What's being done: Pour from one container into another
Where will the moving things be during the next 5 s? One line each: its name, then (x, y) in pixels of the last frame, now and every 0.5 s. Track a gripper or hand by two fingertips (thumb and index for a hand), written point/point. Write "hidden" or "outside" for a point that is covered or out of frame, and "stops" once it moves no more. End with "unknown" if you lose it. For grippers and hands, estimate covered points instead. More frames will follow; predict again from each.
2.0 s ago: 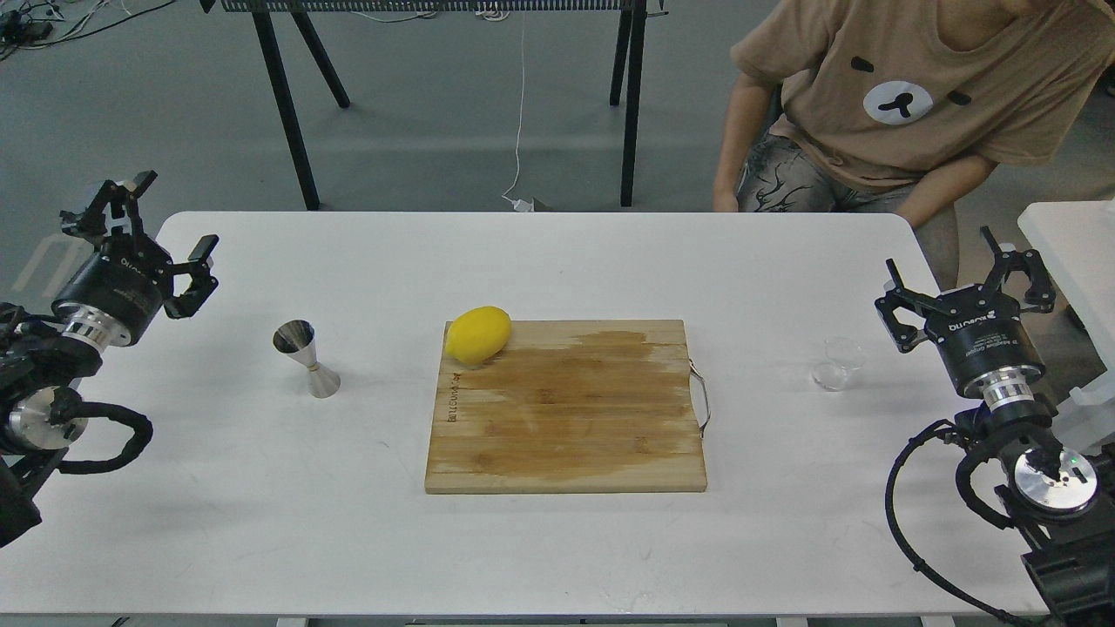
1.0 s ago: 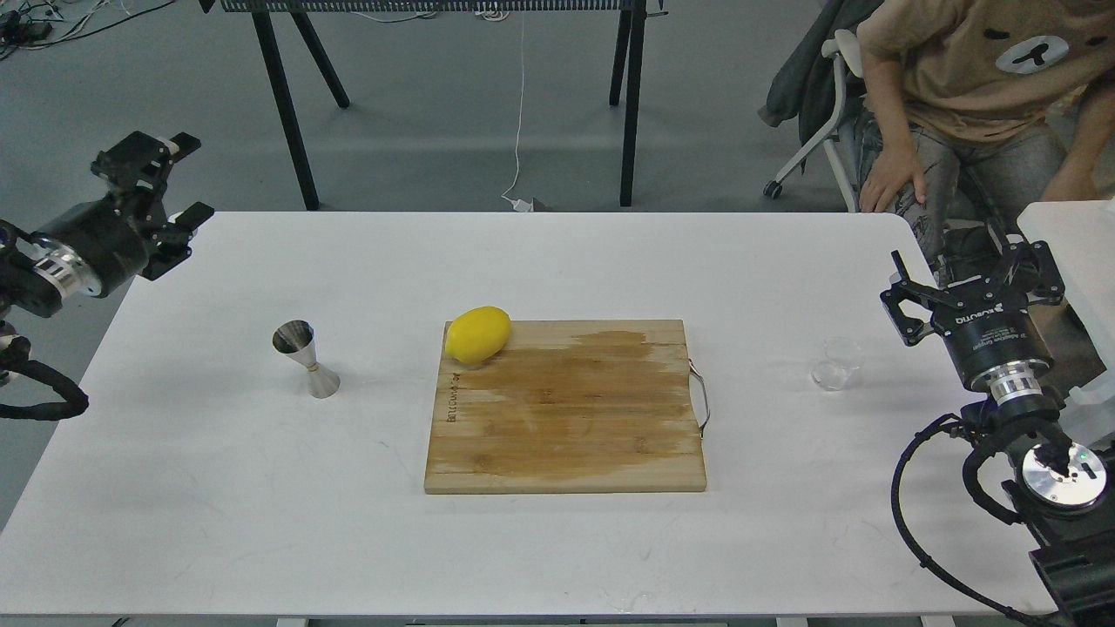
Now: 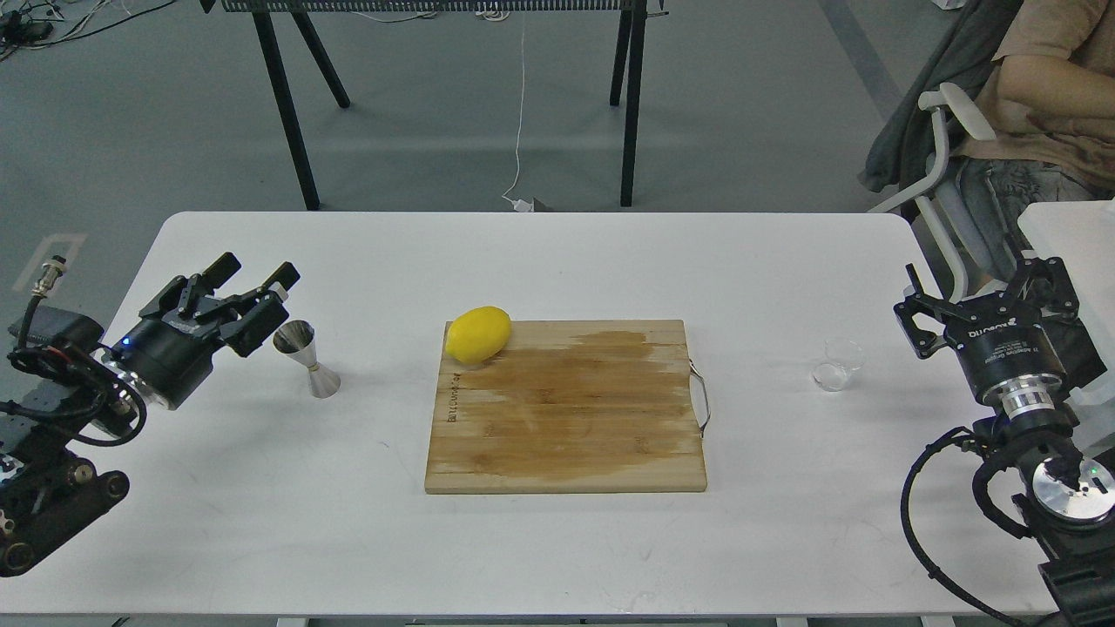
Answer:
steel jigger: (307, 359) (307, 359) (307, 359) (307, 359) (307, 359) (307, 359) (307, 359) (317, 311) (361, 245) (529, 260) (551, 298)
human hand on the left: outside (974, 148)/(963, 174) (1019, 183)/(989, 214) (1019, 184)/(1002, 209) stops
robot's left gripper: (295, 268)/(240, 257) (303, 342)/(250, 332) (318, 377)/(266, 371) (331, 376)/(278, 373) (351, 363)/(298, 361) (358, 358)/(310, 355) (342, 349)/(318, 348) (329, 347)/(326, 347) (393, 200)/(390, 199) (585, 253)/(582, 252) (579, 297)/(576, 295)

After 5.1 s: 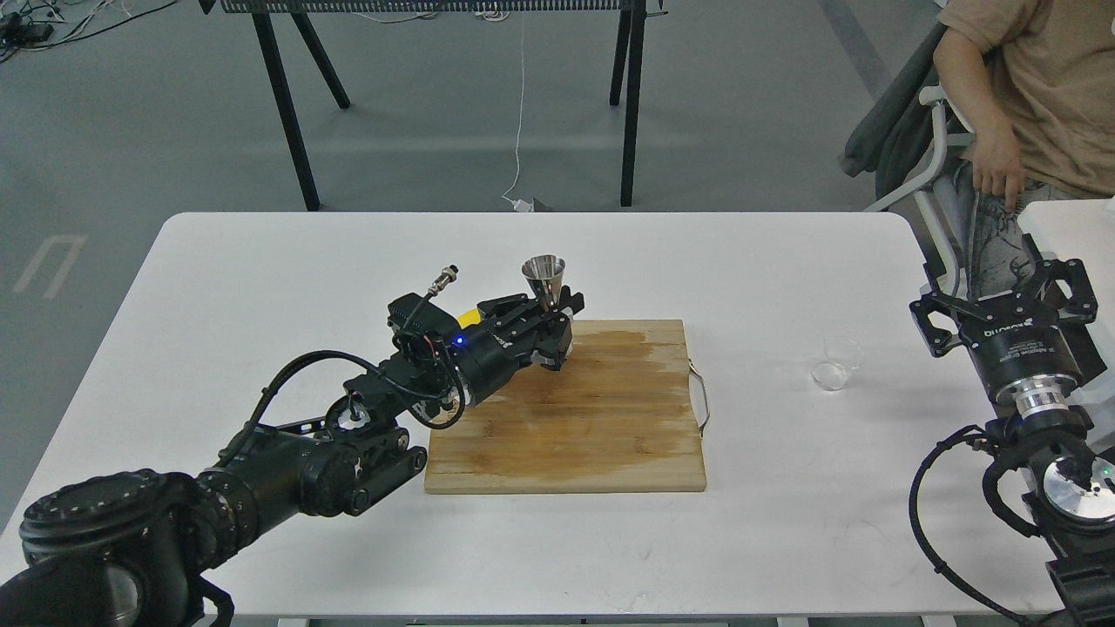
steel jigger: (551, 305) (562, 345) (570, 364) (569, 374) (567, 383) (569, 391) stops
human hand on the left: (1023, 186)/(1010, 209) (1026, 183)/(1016, 207) (1031, 179)/(1023, 204) (1056, 161)/(1048, 182) (1062, 157)/(1053, 175) (1059, 159)/(1049, 177) (1046, 166)/(1039, 187) (1038, 171)/(1031, 194) stops
robot's left gripper: (579, 304)/(577, 302) (609, 359)/(607, 357) (605, 362)/(595, 356) (608, 371)/(592, 359) (606, 375)/(583, 358) (611, 385)/(571, 356) (606, 406)/(567, 379) (608, 415)/(569, 387) (612, 423)/(573, 395) (597, 421)/(558, 394) (566, 425)/(528, 399)

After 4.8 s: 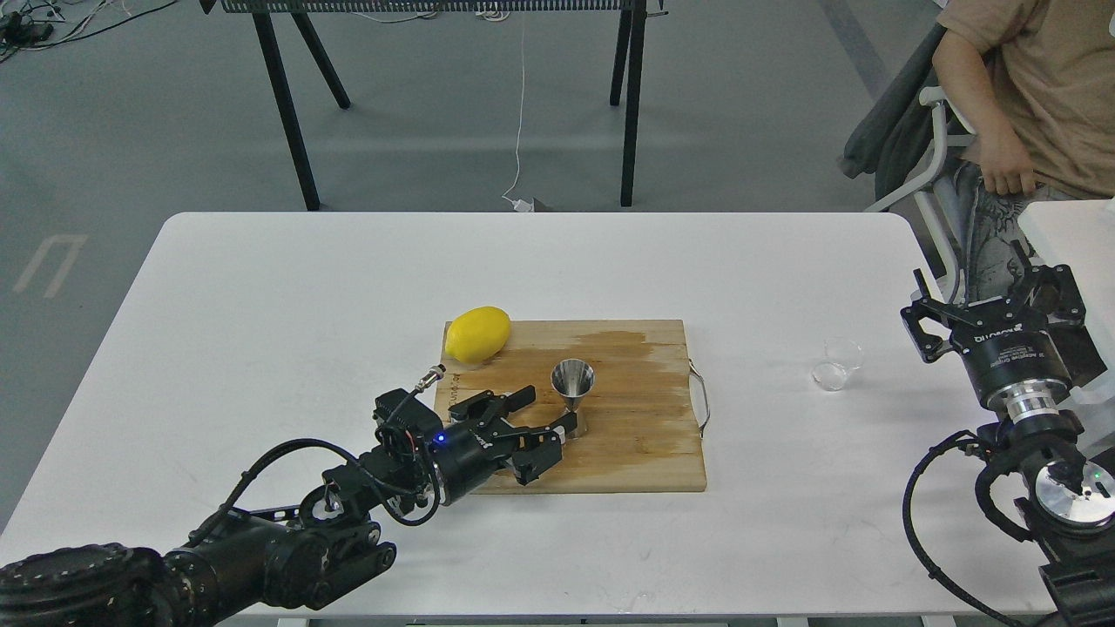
robot's left gripper: (576, 422)/(538, 395) (539, 407)/(502, 383) (358, 231)/(339, 258) (192, 175)/(225, 236) (181, 173)/(222, 234) (201, 183)/(240, 243) (196, 186)/(235, 246) (199, 194)/(237, 253) stops
robot's right gripper: (1015, 244)/(925, 270) (1014, 245)/(924, 270) (1013, 232)/(923, 258) (993, 213)/(903, 238) (965, 283)/(885, 296) (926, 353)/(853, 371) (897, 370)/(830, 390) (886, 361)/(821, 380) (887, 347)/(822, 364) (870, 354)/(813, 369) (863, 350)/(813, 364)

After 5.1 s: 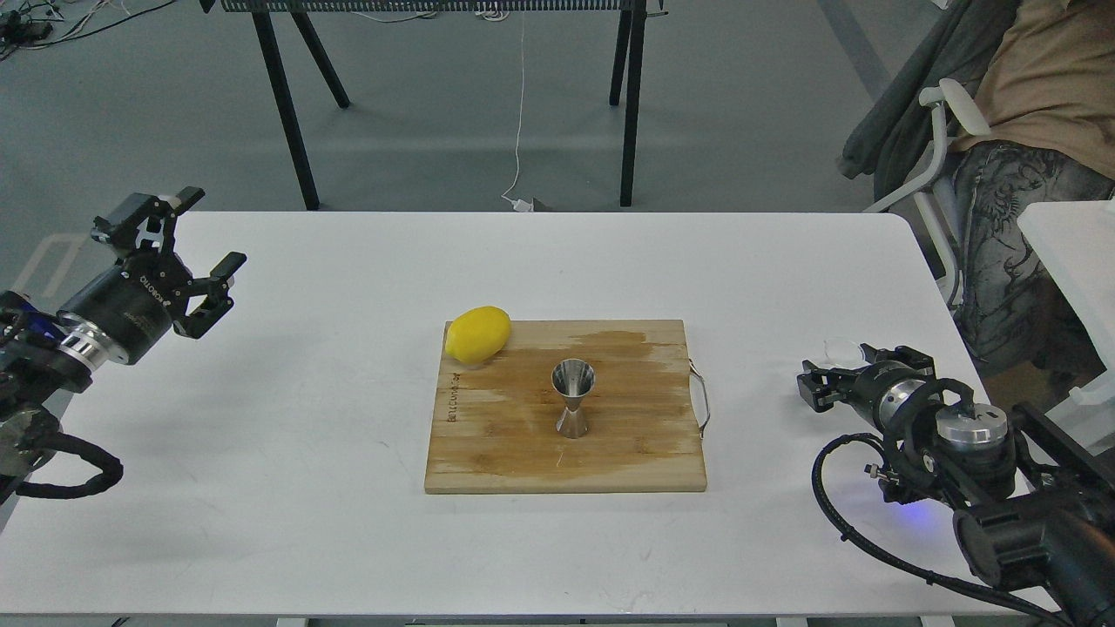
small clear glass cup: (834, 366) (834, 366) (835, 365) (835, 357) (815, 297) (749, 293) (679, 293) (617, 303) (590, 316) (583, 324) (577, 327)
robot's right gripper: (863, 350)/(813, 363) (857, 348)/(815, 360) (854, 348)/(816, 358) (852, 345)/(817, 355) (834, 293)/(799, 306) (765, 205)/(729, 232) (674, 239)/(651, 276) (604, 273)/(592, 311) (579, 291)/(574, 326) (566, 304)/(565, 337) (561, 309)/(565, 339)

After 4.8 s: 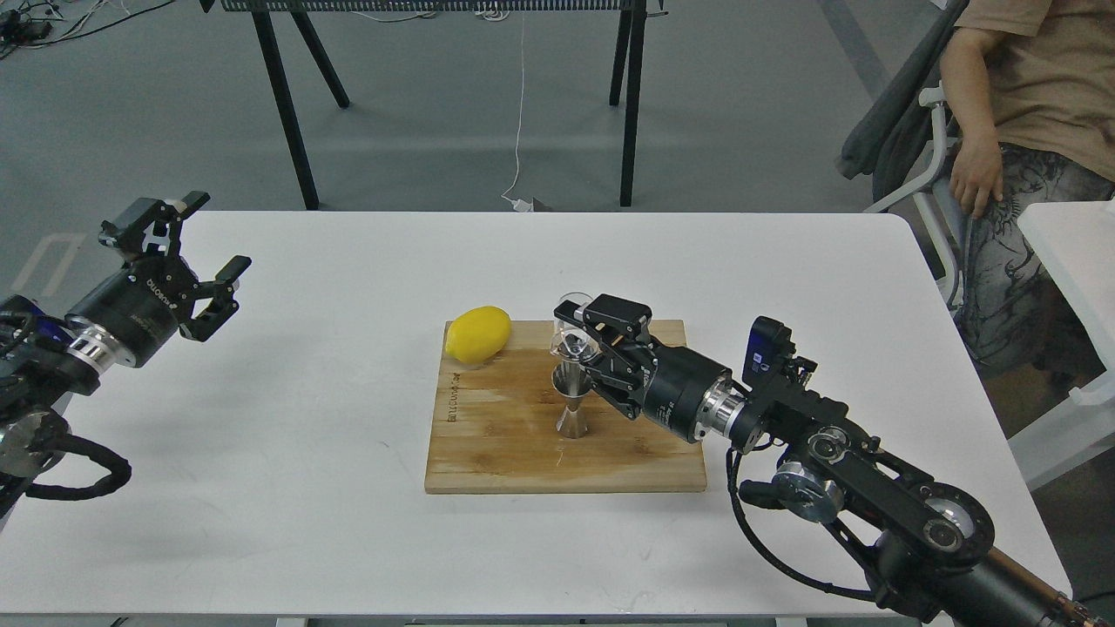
small clear glass cup: (577, 326) (578, 329) (574, 338) (569, 344) (568, 342) (573, 336) (578, 330) (580, 334) (572, 333) (571, 331) (602, 271)
human hand on the left: (1000, 197)/(976, 218) (1000, 197)/(976, 219) (1035, 198)/(1009, 213) (1085, 46)/(1087, 80) (1067, 149)/(1047, 174) (1024, 194)/(1004, 216) (981, 218)/(966, 240) (1040, 204)/(1008, 227) (1035, 207)/(1012, 237) stops
robot's right gripper: (560, 307)/(563, 339) (560, 315)/(566, 343) (554, 325)/(564, 351) (553, 334)/(565, 356) (549, 329)/(562, 352) (564, 321)/(577, 343) (559, 321)/(574, 341) (560, 326)/(577, 344) (551, 327)/(569, 344) (551, 326)/(569, 342) (569, 274)/(576, 300)

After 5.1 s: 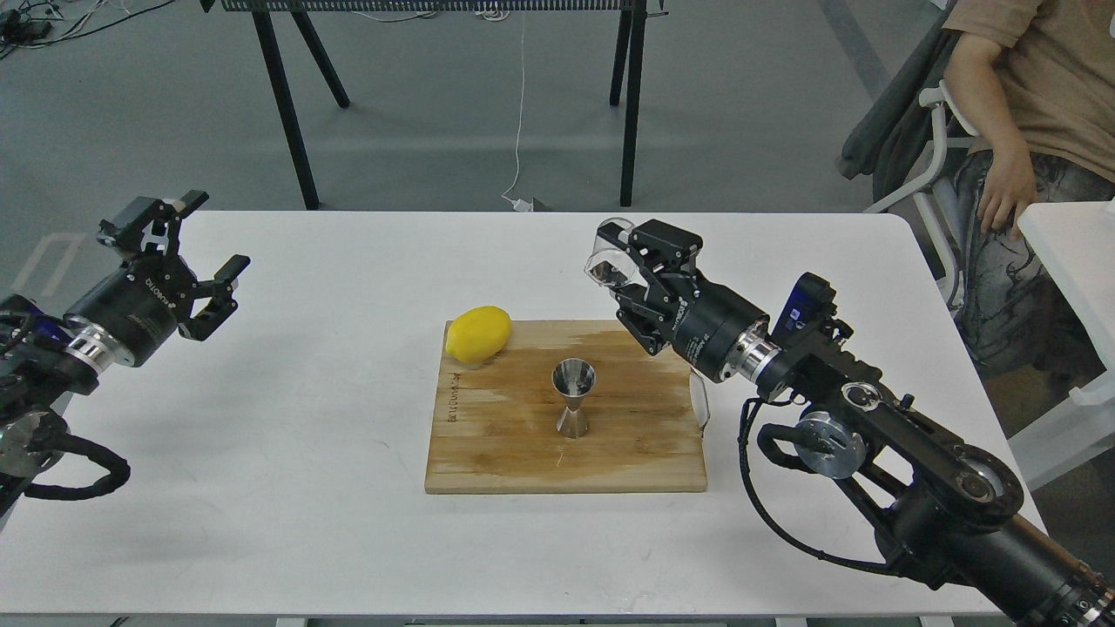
small clear glass cup: (611, 253) (778, 220) (875, 313) (880, 351) (866, 360) (859, 366) (857, 372) (853, 377) stops
human hand on the left: (1031, 207)/(1010, 237) (1031, 207)/(1010, 237) (1030, 206)/(1010, 234) (1016, 184)/(992, 213) (991, 163)/(961, 192) (928, 162)/(902, 179) (918, 168)/(890, 180) stops
robot's right gripper: (593, 239)/(591, 272) (822, 198)/(783, 217) (905, 310)/(868, 312) (904, 348)/(868, 348) (889, 350)/(852, 352) (881, 355)/(842, 358) (876, 360)/(835, 363) (882, 367)/(827, 371) (890, 371)/(821, 376) stops

